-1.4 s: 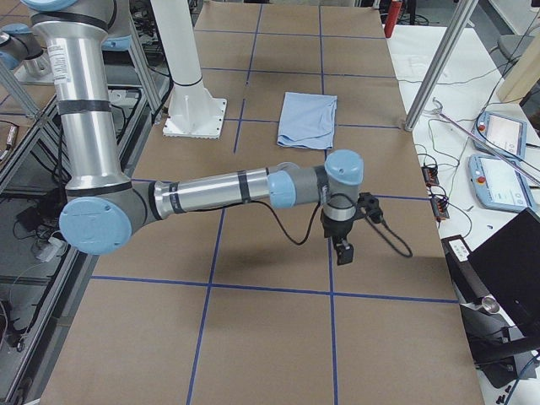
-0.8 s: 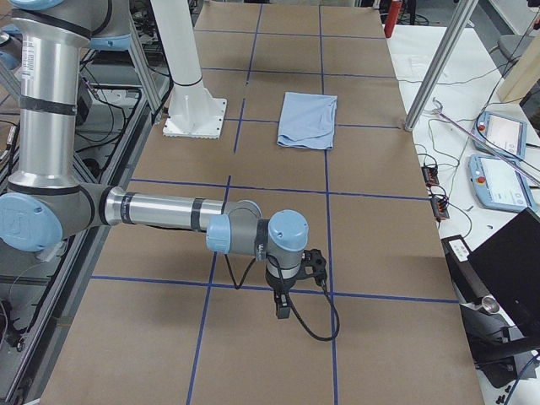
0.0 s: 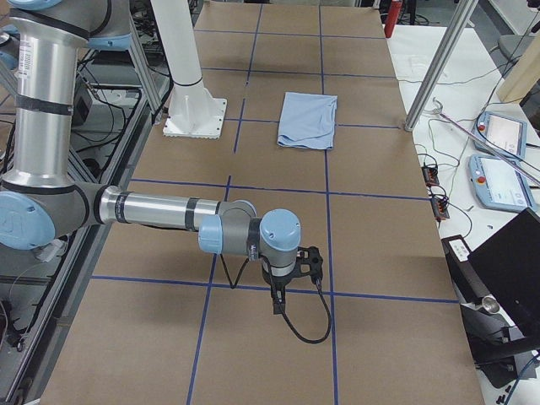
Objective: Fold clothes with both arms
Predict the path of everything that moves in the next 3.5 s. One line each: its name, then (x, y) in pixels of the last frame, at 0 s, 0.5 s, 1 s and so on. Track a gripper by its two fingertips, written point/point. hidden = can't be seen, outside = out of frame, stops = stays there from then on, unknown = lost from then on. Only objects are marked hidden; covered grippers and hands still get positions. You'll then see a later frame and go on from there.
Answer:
robot's right gripper: (275, 276)/(278, 307) (277, 276)/(280, 307) (279, 271)/(281, 302) (282, 265)/(285, 296) stops

